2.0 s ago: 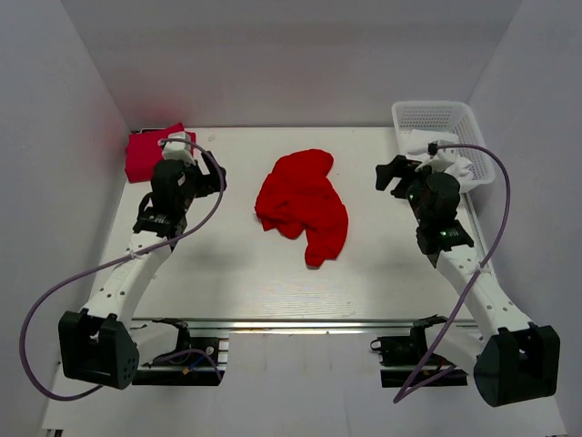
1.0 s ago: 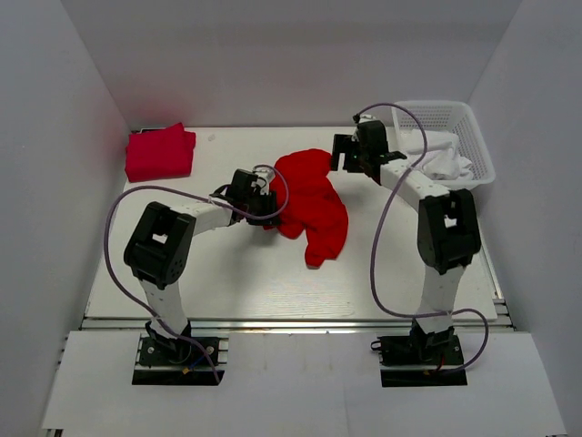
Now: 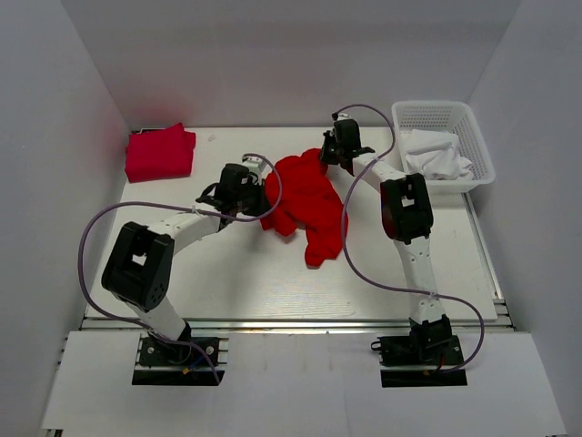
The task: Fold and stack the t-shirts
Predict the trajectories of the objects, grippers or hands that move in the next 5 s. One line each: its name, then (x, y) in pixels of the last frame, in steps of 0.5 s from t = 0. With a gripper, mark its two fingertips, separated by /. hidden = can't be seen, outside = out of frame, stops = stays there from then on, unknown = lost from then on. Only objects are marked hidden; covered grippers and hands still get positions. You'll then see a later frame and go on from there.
red t-shirt: (305, 203) (297, 188) (296, 152) (295, 175) (282, 209) (285, 215) (280, 203) (271, 212) (269, 242) (278, 231) (283, 210)
robot's left gripper: (271, 206)/(271, 206) (239, 175)/(239, 175) (171, 147)/(171, 147) (112, 150)/(112, 150) (124, 155)/(124, 155) (184, 171)/(184, 171) (172, 160)/(172, 160) (141, 170)/(141, 170) (149, 167)/(149, 167) (190, 176)/(190, 176) (199, 153)/(199, 153)
robot's right gripper: (320, 156)/(320, 156) (344, 118)/(344, 118) (417, 72)/(417, 72) (468, 98)/(468, 98) (425, 144)/(425, 144) (382, 170)/(382, 170) (385, 152)/(385, 152) (375, 175)/(375, 175) (377, 185)/(377, 185) (369, 188)/(369, 188) (369, 159)/(369, 159)

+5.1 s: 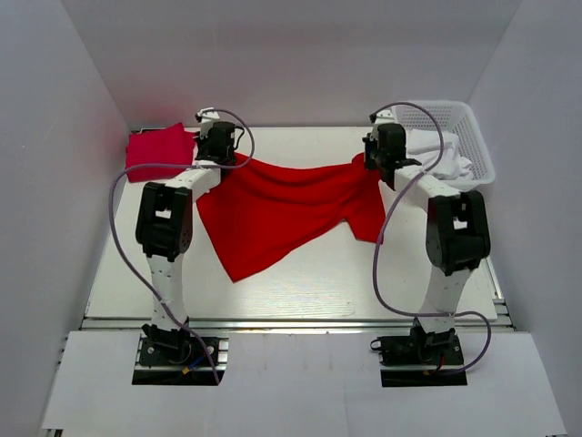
red t-shirt: (284, 206) (283, 205) (282, 204) (282, 204) (282, 204) (283, 203) (283, 202) (283, 202) (283, 197) (307, 192) (316, 177)
robot's left gripper: (199, 153)/(203, 152) (197, 148)/(222, 143) (215, 210)/(242, 207) (231, 272)/(258, 269) (239, 273)/(242, 273) (244, 262)/(244, 262) (244, 254)/(244, 254) (244, 253)/(244, 253) (239, 225)/(239, 225) (196, 151)/(196, 151) (135, 119)/(135, 119)
robot's right gripper: (369, 157)/(369, 157) (359, 149)/(384, 149) (358, 164)/(383, 168) (360, 168)/(385, 173) (359, 168)/(384, 174) (372, 194)/(397, 204) (372, 230)/(393, 238) (375, 233)/(377, 234) (377, 200)/(377, 200) (425, 124)/(425, 124) (512, 60)/(512, 60)

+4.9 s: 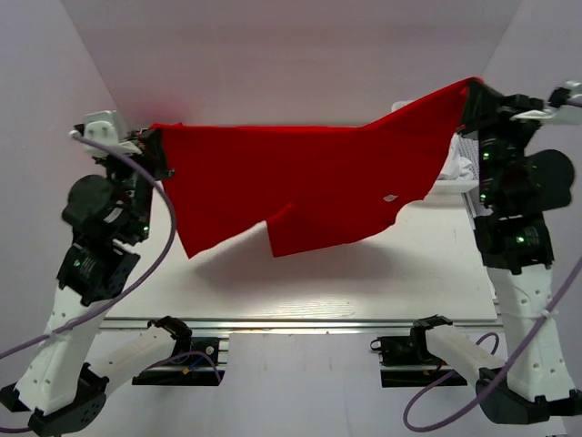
red t-shirt: (314, 175) (321, 182) (334, 237) (323, 226) (307, 209) (299, 201) (297, 208) (296, 214) stops
robot's left gripper: (156, 127)/(156, 127) (85, 129)/(85, 129) (60, 145)/(60, 145) (167, 125)/(167, 125) (206, 142)/(206, 142) (206, 137)/(206, 137) (206, 154)/(206, 154) (201, 162)/(201, 162) (181, 191)/(207, 187) (198, 170)/(224, 167) (199, 204)/(226, 199)
robot's right gripper: (476, 78)/(476, 78) outside outside (471, 61)/(471, 61) (391, 103)/(391, 103) (376, 108)/(376, 108) (379, 132)/(379, 132) (381, 158)/(381, 158) (376, 184)/(394, 190) (338, 178)/(358, 177) (339, 197)/(353, 196)

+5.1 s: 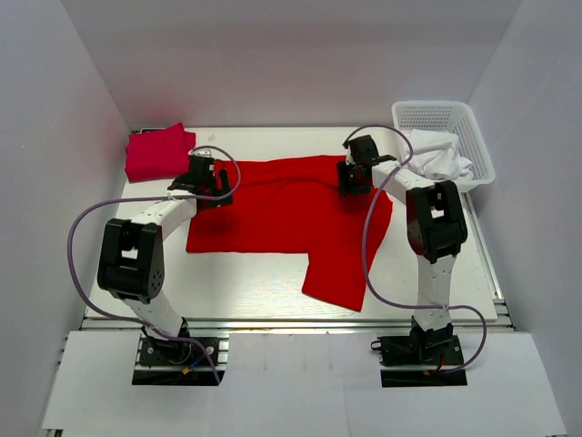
robot's right gripper: (341, 195)/(353, 194) (349, 193)/(349, 193) (344, 183)/(344, 183) (353, 196)/(367, 195) (331, 203)/(343, 200) (337, 182)/(351, 182) (344, 181)/(345, 181) (341, 183)/(341, 183) (326, 195)/(340, 196) (344, 203)/(359, 204) (342, 207)/(354, 209)

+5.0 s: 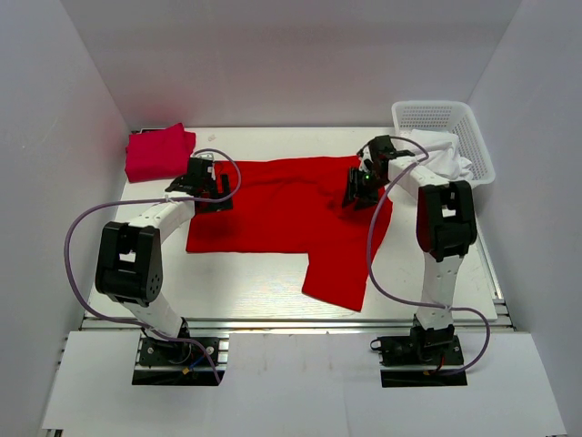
robot's left gripper: (200, 209)/(227, 205) (200, 209)/(227, 205) (200, 209)/(227, 205) (200, 209)/(227, 206) (194, 226)/(222, 221) (191, 244)/(218, 235) (187, 247)/(214, 235) (171, 264)/(195, 246) (176, 254)/(188, 242) (185, 243)/(185, 243) (185, 244)/(185, 244)
robot's right gripper: (342, 207)/(354, 209) (343, 210)/(344, 210) (353, 213)/(353, 213) (358, 214)/(373, 217) (327, 197)/(349, 196) (308, 207)/(328, 206) (301, 219)/(319, 213) (324, 253)/(347, 242) (336, 268)/(362, 261) (336, 288)/(360, 278) (331, 304)/(350, 290)

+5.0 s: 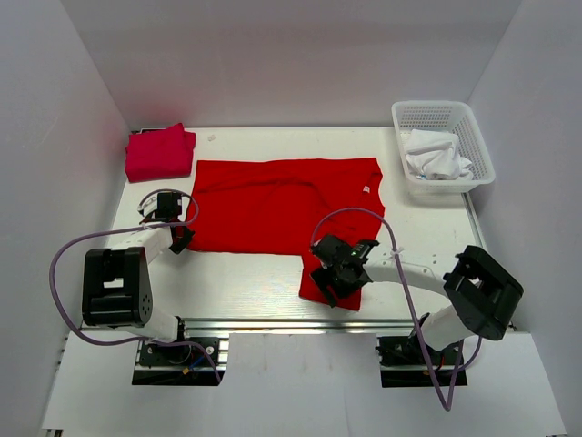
red t-shirt: (292, 218) (290, 215) (288, 209) (286, 200) (286, 193) (286, 189) (286, 188) (285, 188) (284, 185) stops
robot's left gripper: (185, 244)/(185, 244) (185, 247)/(185, 247) (185, 238)/(185, 238) (188, 209)/(188, 209) (189, 190)/(189, 190) (188, 183)/(188, 183) (177, 184)/(197, 167) (191, 178)/(213, 164) (202, 200)/(223, 189) (200, 202)/(221, 191) (197, 192)/(220, 184)
robot's right gripper: (331, 304)/(351, 290) (339, 292)/(339, 292) (331, 259)/(331, 259) (333, 198)/(333, 198) (344, 170)/(344, 170) (344, 166)/(344, 166) (329, 153)/(352, 152) (317, 174)/(339, 171) (302, 177)/(321, 175) (289, 141)/(308, 142) (312, 174)/(334, 175)

